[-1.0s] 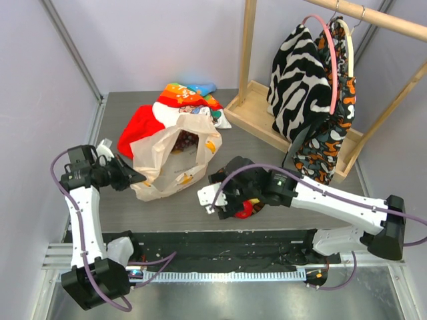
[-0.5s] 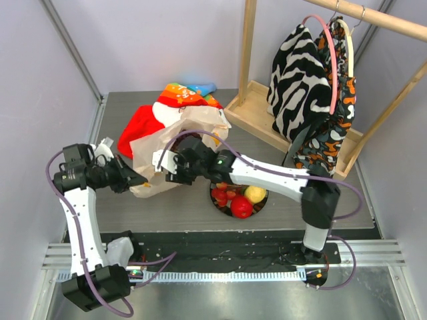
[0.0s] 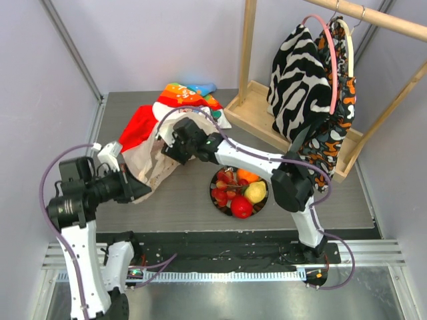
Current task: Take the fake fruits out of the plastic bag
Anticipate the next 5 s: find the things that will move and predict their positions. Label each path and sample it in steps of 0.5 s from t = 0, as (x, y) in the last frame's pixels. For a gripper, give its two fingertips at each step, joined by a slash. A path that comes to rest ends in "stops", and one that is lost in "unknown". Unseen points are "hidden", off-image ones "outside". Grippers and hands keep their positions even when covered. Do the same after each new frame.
translucent plastic bag: (162, 153) (162, 165) (160, 169) (160, 166) (158, 171) (163, 176) (165, 166) (170, 162) stops
dark purple grape bunch: hidden (175, 153) (172, 155) (167, 156) hidden (172, 162) (187, 168) (226, 160) (239, 168) (243, 170) (251, 163)
robot's left gripper: (150, 187)/(151, 187) (144, 191)/(144, 191) (144, 194)/(144, 194) (145, 194)/(146, 194) (145, 195)/(146, 194) (145, 188)/(145, 188) (138, 179)/(139, 179) (136, 178)/(136, 178) (135, 178)/(136, 178) (135, 180)/(135, 179) (136, 182)/(137, 182)
robot's right gripper: (174, 158)/(179, 146) (202, 190)/(202, 176) (174, 171)/(175, 163) (167, 159)/(175, 148) (173, 157)/(174, 155) (173, 158)/(174, 158) (187, 165)/(187, 165) (236, 150)/(237, 149) (246, 164)/(246, 163) (253, 161)/(253, 160) (262, 158)/(262, 158)

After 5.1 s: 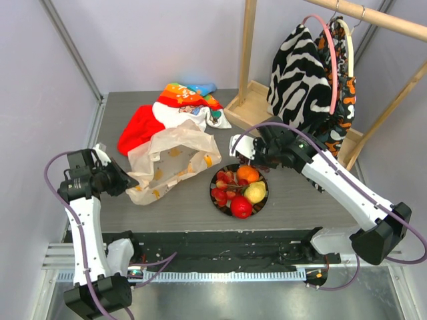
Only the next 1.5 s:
dark purple grape bunch: (252, 162) (246, 171) (236, 182) (238, 179)
robot's right gripper: (261, 158)/(261, 158) (254, 164)/(254, 163) (247, 179)/(247, 177) (252, 172)/(255, 146)

